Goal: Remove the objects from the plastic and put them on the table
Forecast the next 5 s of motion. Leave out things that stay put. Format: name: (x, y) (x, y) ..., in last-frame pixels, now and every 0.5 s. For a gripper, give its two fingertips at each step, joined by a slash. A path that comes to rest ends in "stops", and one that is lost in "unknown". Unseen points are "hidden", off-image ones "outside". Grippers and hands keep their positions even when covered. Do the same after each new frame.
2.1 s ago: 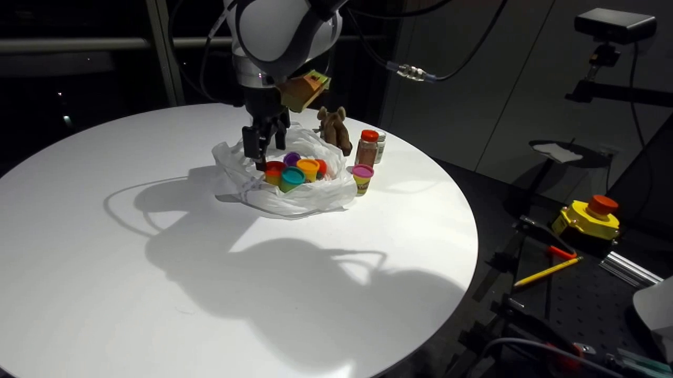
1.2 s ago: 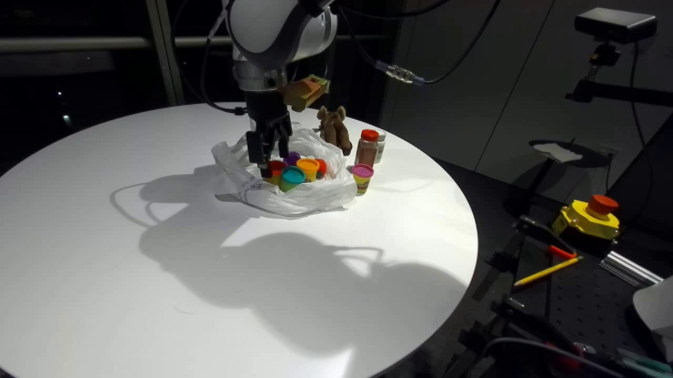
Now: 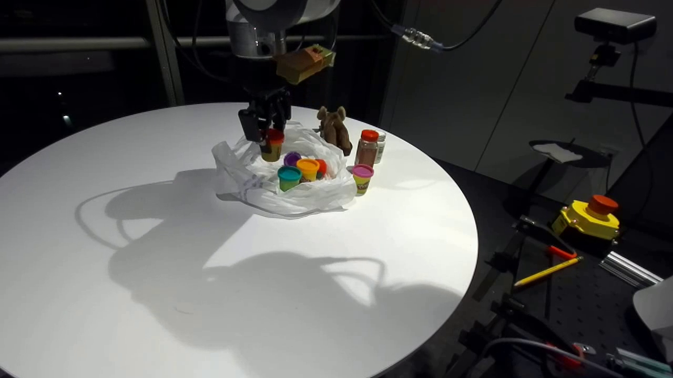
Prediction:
yellow Play-Doh tub with red lid: (271, 145) (285, 164) (277, 208) (254, 243) (244, 245) stops
gripper: (279, 143)/(268, 153) (292, 154)/(281, 168) (285, 202)/(272, 218) (262, 236)/(247, 255) (253, 214)/(224, 245) (263, 159)/(247, 191) (280, 133)/(275, 158) (284, 151)/(286, 171) (285, 167)/(287, 186) stops

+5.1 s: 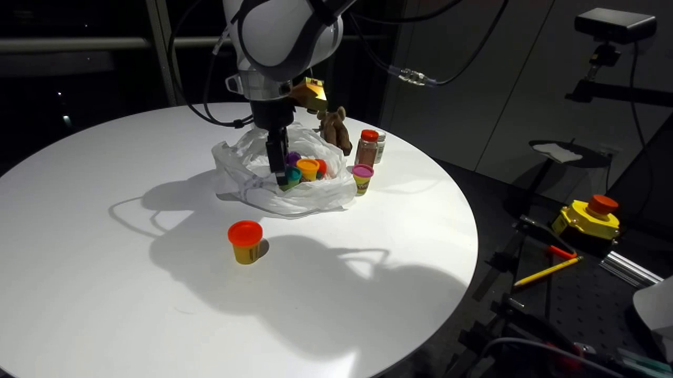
green Play-Doh tub with teal lid: (288, 178) (285, 166) (283, 153) (305, 146) (310, 195) (307, 224) (305, 234) stops
gripper: (285, 163)/(284, 183) (286, 168)/(285, 180) (283, 143)/(279, 156) (302, 132)/(299, 147) (308, 181)/(301, 198) (308, 213)/(303, 232) (303, 219)/(298, 242) (294, 171)/(275, 200) (313, 126)/(285, 145) (323, 147)/(296, 167) (323, 153)/(294, 170)

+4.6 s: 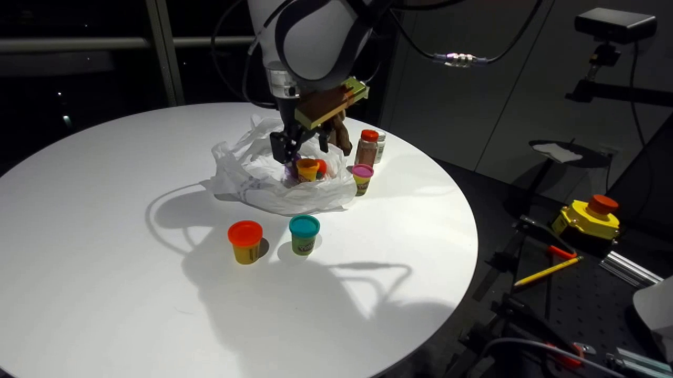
orange Play-Doh tub: (307, 171) (307, 171) (307, 166) (308, 154) (309, 142) (340, 160) (369, 204) (379, 230) stops
gripper: (323, 150)/(296, 170) (324, 153)/(295, 170) (319, 164)/(298, 173) (314, 162)/(296, 169) (318, 132)/(301, 141) (345, 141)/(328, 154) (379, 193)/(365, 208) (382, 216)/(372, 233) (367, 183)/(347, 210) (331, 123)/(304, 143) (331, 132)/(313, 156)

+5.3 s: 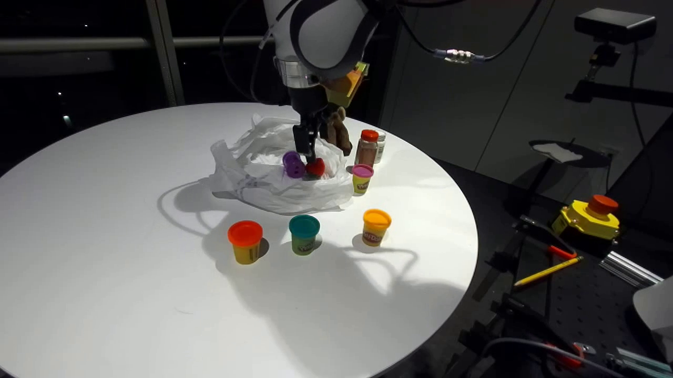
red toy strawberry: (316, 168) (316, 168) (314, 161) (313, 153) (317, 146) (352, 149) (386, 152) (406, 165) (409, 189) stops
gripper: (325, 138)/(313, 161) (317, 151)/(309, 172) (317, 156)/(311, 175) (318, 161)/(314, 172) (313, 137)/(307, 148) (343, 121)/(337, 133) (395, 134)/(390, 147) (405, 169)/(404, 181) (403, 181)/(406, 195) (385, 152)/(392, 175) (338, 134)/(329, 158)

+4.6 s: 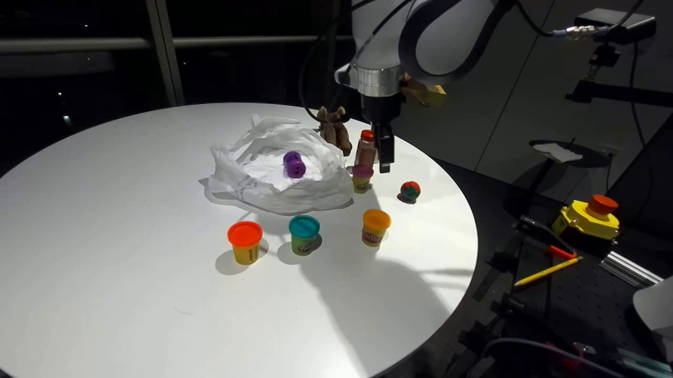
purple toy jar: (294, 164) (294, 164) (294, 164) (294, 164) (299, 165) (304, 166) (304, 166) (306, 165) (301, 155) (298, 136) (314, 147)
gripper: (378, 147)/(385, 171) (327, 134)/(314, 157) (305, 148)/(278, 165) (302, 148)/(273, 157) (309, 152)/(293, 154) (322, 154)/(300, 157) (327, 156)/(294, 160) (321, 162)/(303, 164) (313, 156)/(295, 157) (305, 125)/(285, 128) (323, 136)/(300, 144)

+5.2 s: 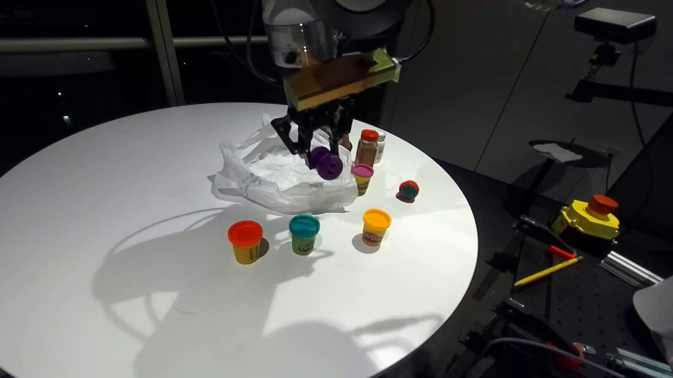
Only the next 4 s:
green Play-Doh tub with teal lid: (304, 234) (304, 234) (305, 236) (305, 237) (297, 238) (287, 238) (281, 236) stops
purple toy jar: (326, 163) (336, 191) (332, 205) (335, 220) (338, 233) (340, 241) stops
gripper: (333, 155)/(311, 164) (340, 187)/(321, 197) (335, 202)/(316, 212) (340, 214)/(321, 224) (343, 224)/(325, 235) (343, 217)/(313, 234) (340, 209)/(303, 228) (330, 173)/(291, 187) (320, 82)/(276, 93)

